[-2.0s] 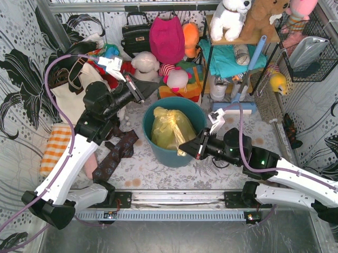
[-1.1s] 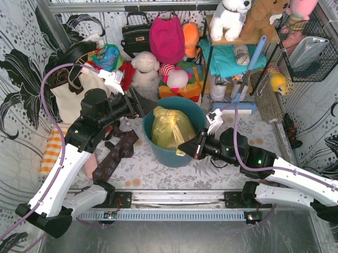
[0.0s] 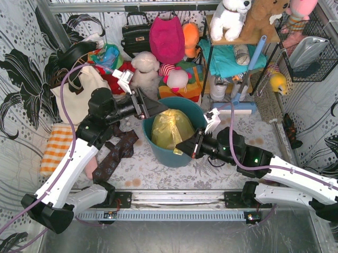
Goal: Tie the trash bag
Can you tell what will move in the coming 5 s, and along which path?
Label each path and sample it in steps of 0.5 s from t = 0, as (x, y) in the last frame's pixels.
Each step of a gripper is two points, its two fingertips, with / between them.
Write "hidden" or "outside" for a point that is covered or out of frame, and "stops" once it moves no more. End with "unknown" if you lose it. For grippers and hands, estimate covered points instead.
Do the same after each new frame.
robot's left gripper: (160, 106)/(167, 107) (163, 105)/(166, 105) (163, 104)/(163, 104) (159, 104)/(159, 104) (148, 110)/(148, 110) (143, 113)/(143, 113) (149, 109)/(149, 109) (152, 106)/(152, 106) stops
robot's right gripper: (176, 146)/(176, 146) (176, 146)/(176, 146) (182, 140)/(182, 140) (201, 122)/(201, 122) (215, 114)/(215, 114) (222, 121)/(222, 121) (195, 126)/(210, 120) (189, 128)/(199, 122) (193, 121)/(199, 118) (188, 115)/(203, 108) (185, 117)/(199, 107)

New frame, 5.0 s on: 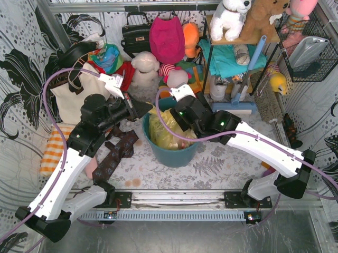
yellow trash bag: (171, 129) (171, 129) (172, 129) (172, 129) (172, 129) (172, 128) (172, 126) (173, 122) (174, 125) stops
robot's left gripper: (152, 105)/(152, 105) (152, 105)/(152, 105) (153, 105)/(153, 105) (153, 105)/(153, 105) (153, 105)/(153, 105) (151, 107)/(151, 107) (142, 102)/(142, 102) (134, 104)/(134, 104) (138, 112)/(138, 112) (144, 110)/(144, 110) (147, 110)/(147, 110)
robot's right gripper: (185, 117)/(199, 108) (186, 116)/(201, 101) (188, 126)/(196, 107) (193, 122)/(198, 112) (195, 116)/(197, 113) (196, 109)/(196, 109) (203, 98)/(203, 98) (224, 96)/(224, 96) (214, 103)/(221, 104) (203, 96)/(218, 106) (197, 95)/(203, 103)

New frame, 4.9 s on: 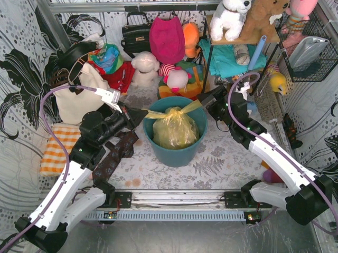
robot's left gripper: (147, 110)/(147, 110) (148, 110)/(148, 110) (138, 107)/(138, 107) (146, 109)/(146, 109) (141, 114)/(141, 114) (144, 107)/(146, 108) (124, 108)/(137, 107) (106, 110)/(126, 104) (100, 126)/(116, 118) (103, 126)/(120, 121) (108, 122)/(125, 119)
robot's right gripper: (198, 95)/(206, 105) (200, 97)/(200, 97) (215, 90)/(215, 90) (222, 89)/(222, 89) (232, 95)/(232, 95) (234, 84)/(234, 84) (231, 87)/(239, 90) (251, 95)/(270, 102) (250, 127)/(267, 134) (242, 122)/(259, 126) (234, 121)/(252, 122)

